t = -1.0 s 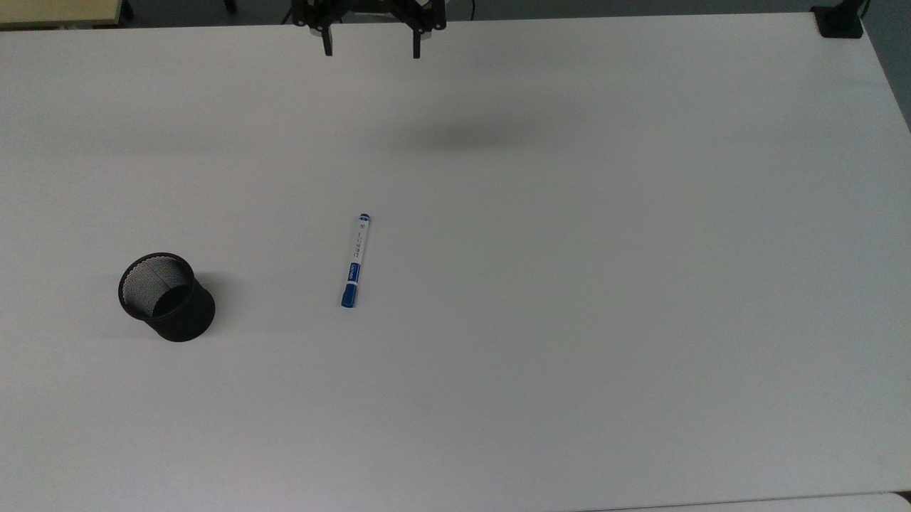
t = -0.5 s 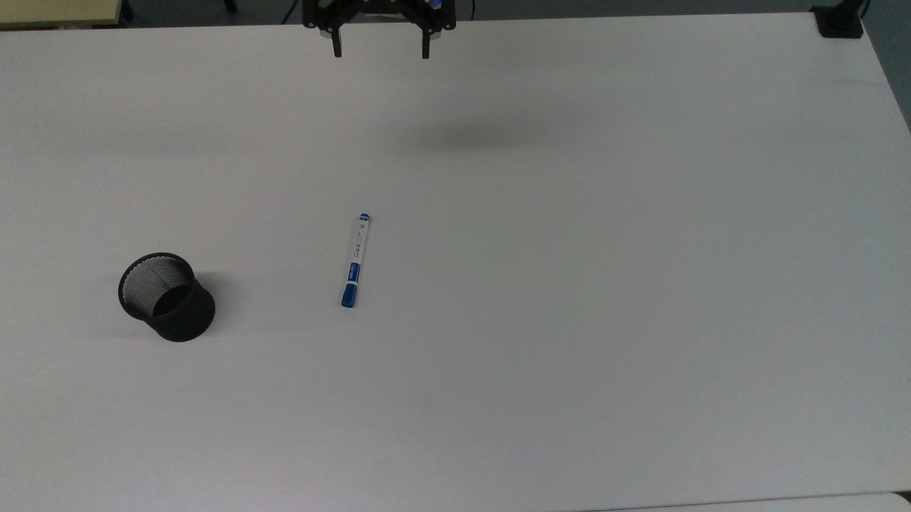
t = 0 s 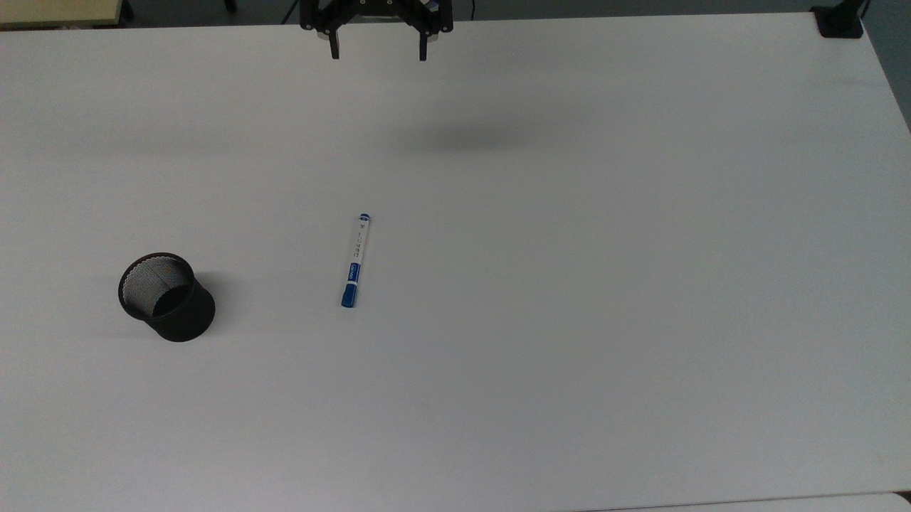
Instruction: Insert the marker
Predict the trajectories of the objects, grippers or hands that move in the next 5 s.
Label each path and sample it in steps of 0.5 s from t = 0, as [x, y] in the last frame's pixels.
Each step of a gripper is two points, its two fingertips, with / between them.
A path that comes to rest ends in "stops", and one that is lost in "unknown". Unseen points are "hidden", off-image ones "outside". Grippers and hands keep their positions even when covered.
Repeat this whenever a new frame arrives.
blue and white marker: [356, 260] [356, 260] [356, 260] [356, 260] [356, 261] [349, 262] [318, 267] [188, 259] [130, 283] [132, 295] [147, 304]
gripper: [338, 54]/[416, 55] [314, 140]/[389, 144] [300, 227]/[370, 236] [311, 256]/[370, 266] [327, 279]/[366, 286] [340, 295]/[352, 298] [308, 304]/[321, 307] [154, 287]/[168, 292] [88, 307]/[102, 313] [92, 315]/[105, 321] [85, 311]/[116, 324]

